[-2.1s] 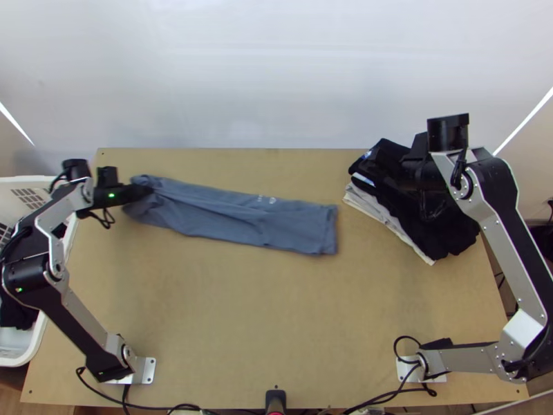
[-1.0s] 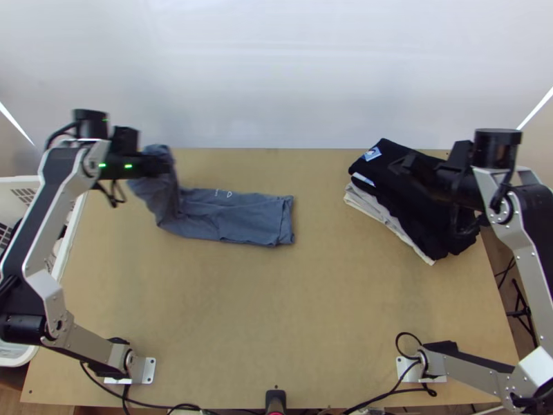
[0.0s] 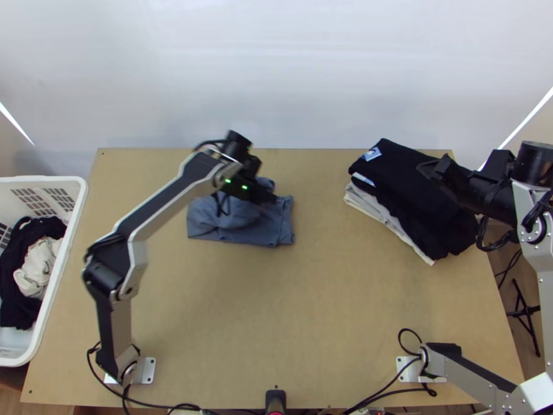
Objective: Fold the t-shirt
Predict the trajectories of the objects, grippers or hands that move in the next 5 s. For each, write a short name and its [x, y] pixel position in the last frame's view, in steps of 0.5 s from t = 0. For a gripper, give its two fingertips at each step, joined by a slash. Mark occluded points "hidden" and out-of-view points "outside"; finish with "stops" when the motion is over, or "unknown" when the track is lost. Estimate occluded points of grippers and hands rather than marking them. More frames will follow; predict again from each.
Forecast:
blue t-shirt: [241, 215] [247, 217] [247, 217] [247, 217] [248, 215] [251, 208] [255, 202] [301, 172] [366, 135] [396, 123] [399, 141]
robot's left gripper: [269, 202]/[269, 202] [294, 177]/[318, 186] [230, 139]/[258, 141] [190, 137]/[219, 137] [182, 133]/[212, 133] [178, 128]/[208, 127] [167, 125]/[197, 123] [162, 126]/[192, 124] [156, 126]/[187, 125] [154, 125]/[185, 124] [152, 122]/[182, 120]
robot's right gripper: [414, 165]/[437, 185] [364, 189]/[385, 207] [305, 221]/[325, 237] [287, 219]/[306, 228] [287, 215]/[306, 223] [262, 216]/[283, 223] [257, 208]/[259, 209] [293, 156]/[295, 158] [370, 115]/[371, 117] [397, 99]/[398, 101] [405, 128]/[406, 130]

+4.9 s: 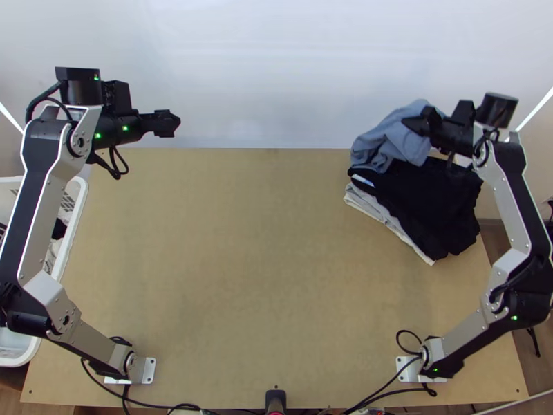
blue t-shirt: [395, 137] [414, 158] [434, 179] [435, 180] [433, 180] [433, 180] [432, 181] stops
robot's left gripper: [151, 123]/[182, 121] [154, 120]/[184, 119] [155, 118]/[185, 117] [153, 120]/[183, 118] [151, 118]/[181, 116] [146, 118]/[176, 115] [143, 117]/[174, 114] [126, 119]/[158, 115] [122, 130]/[154, 126] [50, 96]/[95, 94] [22, 163]/[73, 158]
robot's right gripper: [401, 119]/[402, 122] [431, 158]/[433, 160] [455, 185]/[461, 192] [510, 162]/[544, 178] [456, 152]/[494, 157] [432, 178]/[464, 184] [436, 144]/[475, 147] [387, 132]/[420, 131] [376, 150]/[406, 150] [465, 83]/[524, 88] [498, 211]/outside

